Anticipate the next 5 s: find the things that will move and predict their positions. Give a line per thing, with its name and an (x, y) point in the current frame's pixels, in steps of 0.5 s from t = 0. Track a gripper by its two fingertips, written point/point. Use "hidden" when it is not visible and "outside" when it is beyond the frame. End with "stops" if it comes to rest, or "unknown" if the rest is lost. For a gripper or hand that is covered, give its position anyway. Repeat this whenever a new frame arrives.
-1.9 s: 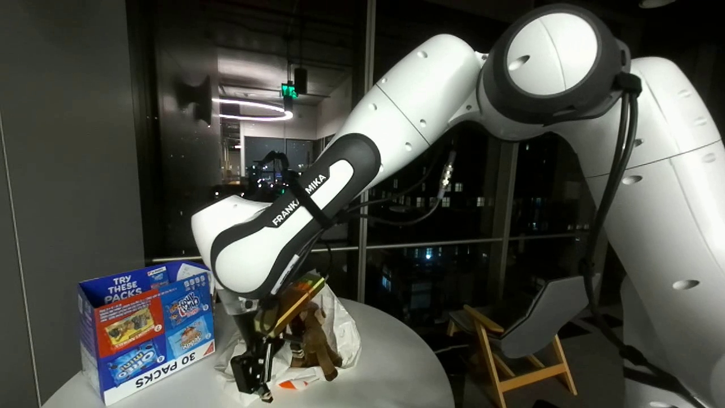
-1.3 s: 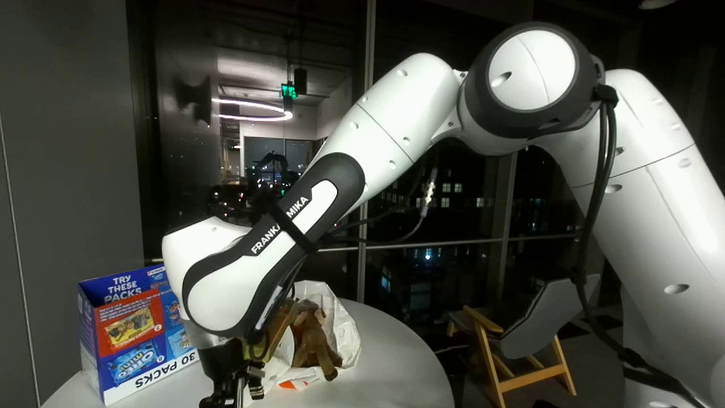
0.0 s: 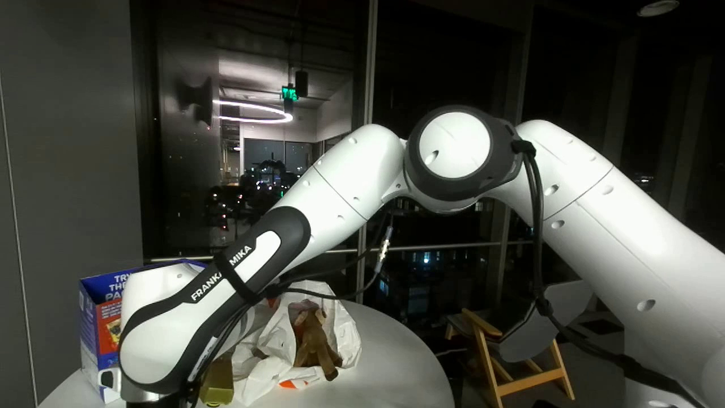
dark gray rectangular block: hidden hidden hidden hidden hidden hidden hidden (331, 400) (336, 362) (339, 326) (327, 334)
gripper: outside outside outside outside outside outside outside (320, 394)/outside (345, 336)/(323, 352) (338, 313)/(321, 327) (318, 330)/(303, 344)

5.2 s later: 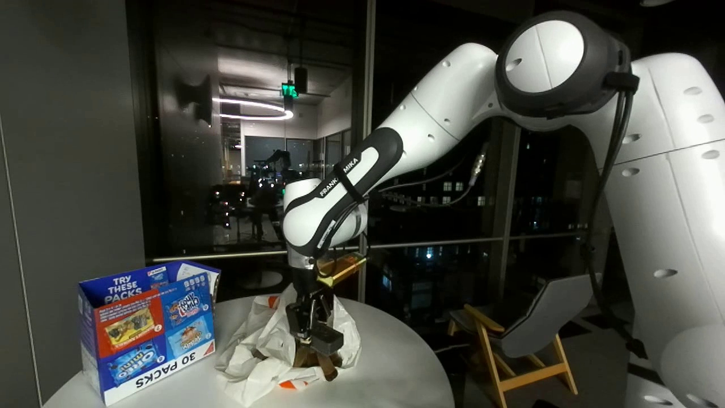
dark gray rectangular block: (323, 338) (325, 335) (327, 328) (322, 335) (314, 324) (313, 322) (314, 327) (312, 331) stops
brown plush toy: (314, 342) (314, 342) (313, 342) (311, 343) (305, 339) (302, 338) stops
gripper: (323, 331)/(308, 344) (328, 332)/(313, 345) (332, 319)/(317, 333) (326, 323)/(315, 340) (312, 312)/(303, 330) (317, 308)/(307, 326) (318, 305)/(305, 327) (306, 311)/(287, 337) (310, 324)/(287, 352) (305, 330)/(282, 359) (274, 338)/(249, 368)

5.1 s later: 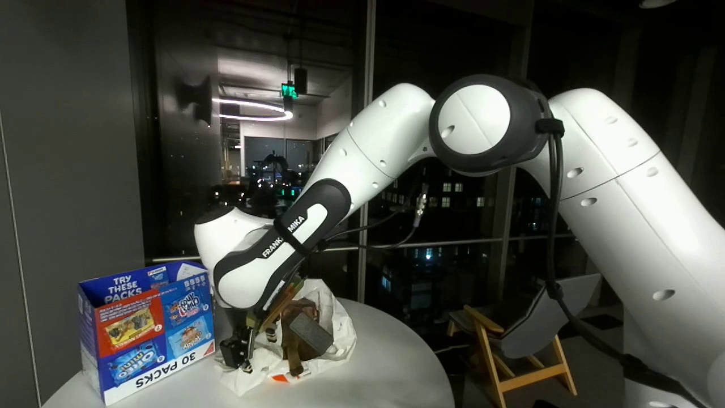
dark gray rectangular block: (310, 333) (310, 333) (312, 333) (317, 333) (325, 340) (329, 344) (330, 344) (331, 344) hidden hidden (307, 370)
brown plush toy: (298, 338) (298, 338) (299, 338) (304, 342) (309, 349) (314, 353) (317, 354) (320, 355) (341, 363) hidden (330, 364)
white and orange plastic bag: (287, 341) (287, 341) (287, 340) (287, 344) (285, 350) (284, 351) (287, 348) (289, 345) (296, 355) (291, 367) (284, 369)
gripper: (272, 339)/(249, 368) (271, 344)/(263, 356) (272, 347)/(270, 350) (273, 361)/(271, 365) (278, 377)/(276, 381) (289, 372)/(287, 376) (301, 343)/(299, 347) (309, 309)/(307, 313) (329, 297)/(328, 302) (320, 326)/(320, 330) (277, 337)/(278, 341)

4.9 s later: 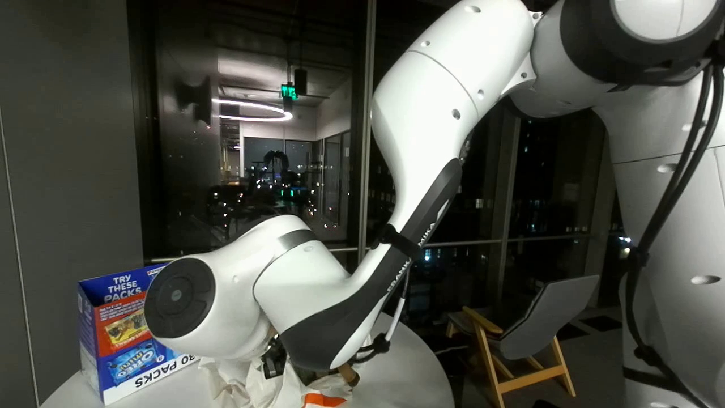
dark gray rectangular block: (308, 371) (304, 367) (308, 364) hidden hidden hidden (338, 343) (340, 343) (338, 343) hidden hidden
gripper: (282, 337)/(282, 340) (273, 337)/(274, 345) (286, 328)/(282, 364) (315, 324)/(293, 369) (315, 340)/(287, 380) (347, 347)/(321, 388) (406, 328)/(388, 371) (411, 307)/(404, 345) (378, 314)/(381, 350) (337, 331)/(345, 366) (317, 351)/(333, 383)

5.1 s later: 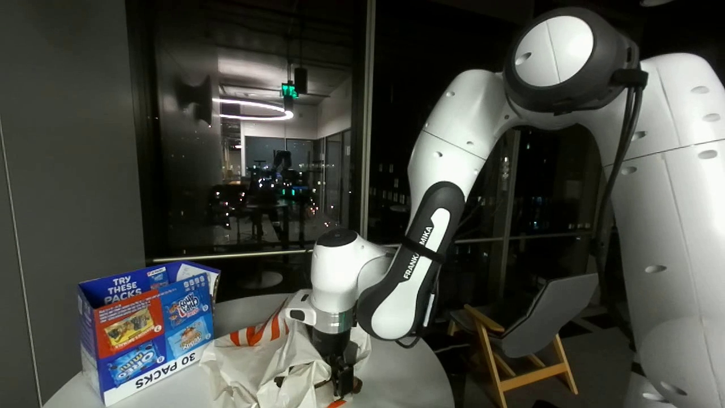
brown plush toy: (335, 372) (335, 372) (335, 372) (335, 372) (336, 371) (338, 369) (339, 368) (341, 367) (350, 359) (362, 348) (369, 341)
white and orange plastic bag: (287, 360) (287, 363) (287, 360) (287, 360) (286, 361) (286, 361) (285, 362) (285, 361) (294, 361) (304, 362) (310, 363)
gripper: (319, 365)/(337, 396) (314, 380)/outside (327, 370)/(350, 398) (318, 373)/(341, 401) (312, 382)/outside (310, 388)/outside (314, 396)/(319, 403) (319, 398)/(322, 402) (341, 391)/(343, 395) (364, 367)/(365, 369) (374, 329)/(375, 334)

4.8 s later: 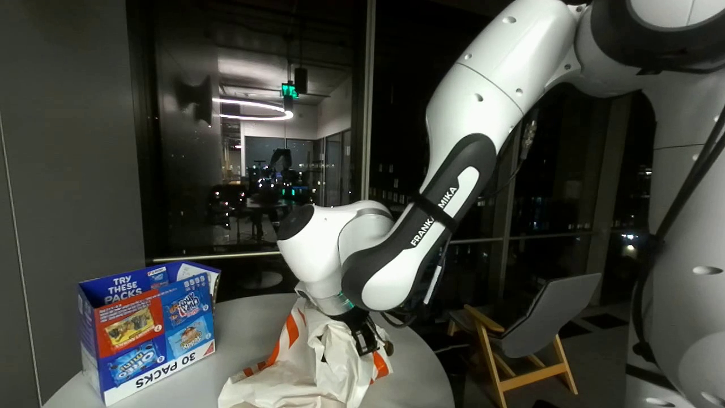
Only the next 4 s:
dark gray rectangular block: hidden hidden hidden hidden hidden (327, 366) (326, 375) (325, 385) (323, 386)
brown plush toy: (369, 341) hidden hidden hidden hidden hidden hidden (288, 371) (289, 377)
white and orange plastic bag: (310, 363) (309, 363) (308, 363) (293, 356) (281, 345) (281, 356) (281, 366) (281, 373) (282, 375)
gripper: (372, 342)/(374, 346) (373, 311)/(375, 316) (350, 287)/(351, 292) (305, 288)/(305, 291) (271, 304)/(271, 307) (287, 308)/(288, 326) (316, 325)/(311, 367) (325, 331)/(312, 374) (326, 317)/(313, 360)

